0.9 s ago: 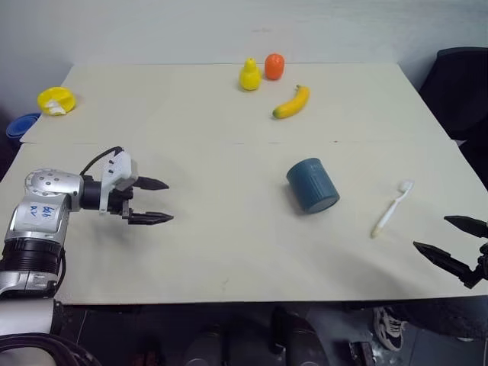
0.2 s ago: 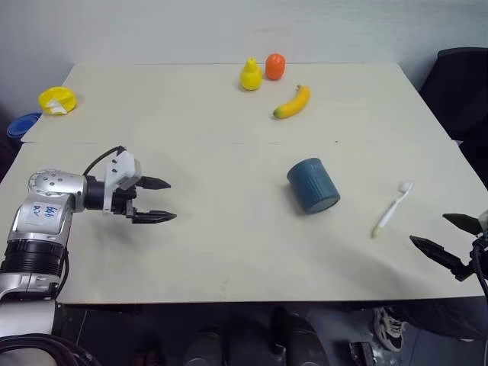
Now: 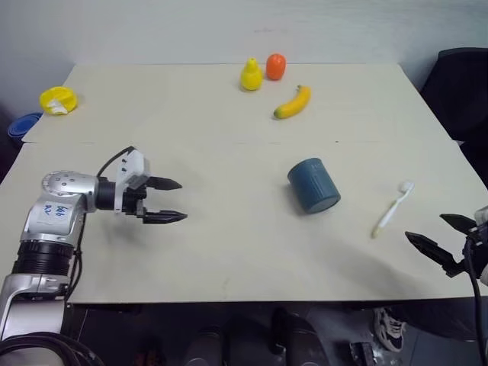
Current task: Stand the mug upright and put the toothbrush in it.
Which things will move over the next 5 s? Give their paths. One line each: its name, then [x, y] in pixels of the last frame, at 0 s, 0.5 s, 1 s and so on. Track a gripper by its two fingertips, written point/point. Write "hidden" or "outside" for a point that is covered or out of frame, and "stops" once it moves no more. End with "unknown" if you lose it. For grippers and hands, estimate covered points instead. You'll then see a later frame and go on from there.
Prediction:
dark teal mug: [313, 185] [312, 185] [305, 184] [295, 187] [288, 185] [251, 176] [243, 184] [232, 198] [244, 200] [250, 201] [252, 201]
white toothbrush: [393, 208] [392, 207] [387, 204] [384, 203] [380, 202] [377, 199] [372, 198] [374, 198] [377, 200] [380, 203] [384, 202]
left gripper: [182, 187]/[188, 216] [209, 177]/[216, 205] [213, 169]/[218, 202] [213, 172]/[217, 207] [210, 168]/[215, 202] [191, 161]/[200, 192] [179, 164]/[189, 191] [192, 168]/[198, 197] [199, 169]/[204, 197] [195, 168]/[197, 197] [198, 167]/[200, 197]
right gripper: [405, 232]/[439, 215] [371, 209]/[401, 190] [346, 183]/[367, 173] [312, 185]/[320, 181] [303, 183]/[306, 179] [270, 165]/[274, 161] [265, 170]/[269, 166] [268, 197]/[288, 182] [311, 217]/[341, 203] [402, 241]/[442, 243] [374, 204]/[405, 211]

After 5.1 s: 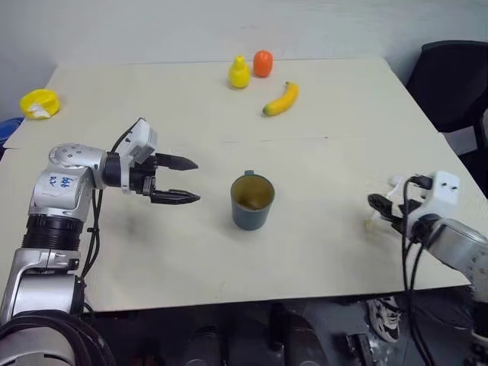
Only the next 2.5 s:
dark teal mug: [252, 201] [250, 201] [245, 201] [244, 202] stops
white toothbrush: [384, 202] [380, 201] [366, 199] [315, 197] [264, 196] [233, 195]
left gripper: [198, 167]/[201, 197] [200, 167]/[202, 198] [200, 166]/[202, 198] [196, 164]/[199, 196] [193, 162]/[196, 194] [191, 159]/[194, 192]
right gripper: [368, 197]/[398, 205] [364, 188]/[388, 192] [358, 191]/[367, 190] [296, 175]/[309, 171] [235, 159]/[252, 152] [197, 152]/[222, 140]

